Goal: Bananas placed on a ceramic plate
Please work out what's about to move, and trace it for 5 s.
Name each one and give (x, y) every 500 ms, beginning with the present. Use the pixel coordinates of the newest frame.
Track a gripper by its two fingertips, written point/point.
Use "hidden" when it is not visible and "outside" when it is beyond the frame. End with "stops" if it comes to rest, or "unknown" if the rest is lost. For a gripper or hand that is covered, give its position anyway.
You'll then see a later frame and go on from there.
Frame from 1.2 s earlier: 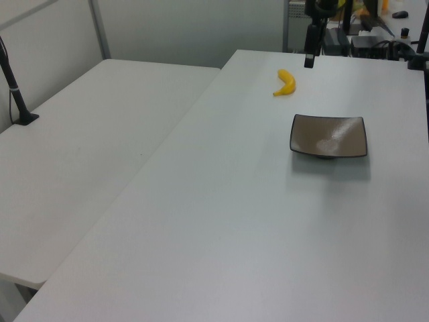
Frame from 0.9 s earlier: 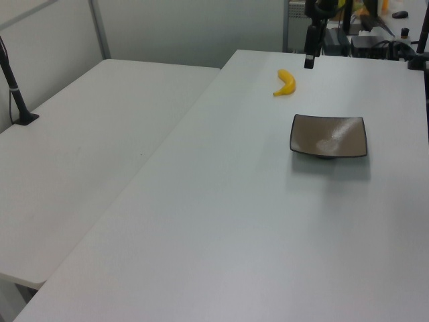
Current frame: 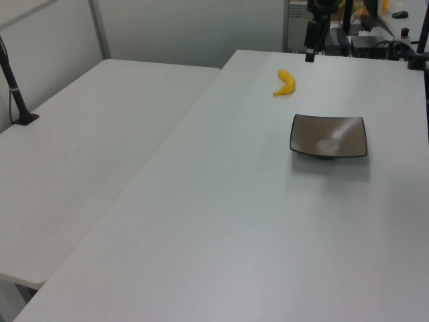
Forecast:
yellow banana: (288, 83) (288, 83) (288, 83) (288, 83) (288, 83) (288, 83) (288, 83) (288, 83) (286, 83) (283, 72) (285, 49)
gripper: (311, 58)/(304, 69) (309, 38)/(290, 45) (302, 36)/(277, 37) (293, 53)/(269, 52) (283, 58)/(260, 55) (288, 67)/(266, 64) (291, 78)/(269, 76) (289, 85)/(268, 83) (283, 87)/(273, 86) (280, 83)/(272, 82) (279, 51)/(270, 51)

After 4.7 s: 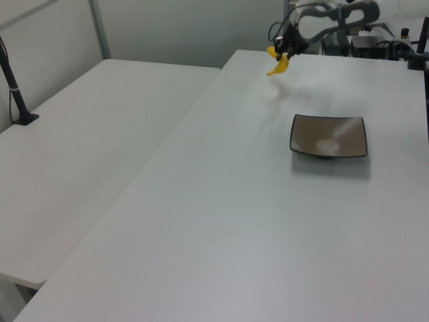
yellow banana: (280, 61) (289, 39) (310, 56) (330, 77) (334, 97) (333, 114) (335, 123) (336, 124) (338, 137) stops
gripper: (276, 66)/(268, 65) (285, 42)/(277, 43) (307, 55)/(301, 59) (331, 82)/(326, 86) (336, 100)/(330, 105) (335, 116)/(329, 120) (337, 126)/(331, 130) (338, 126)/(331, 131) (341, 129)/(334, 135) (344, 130)/(335, 137) (325, 89)/(309, 101)

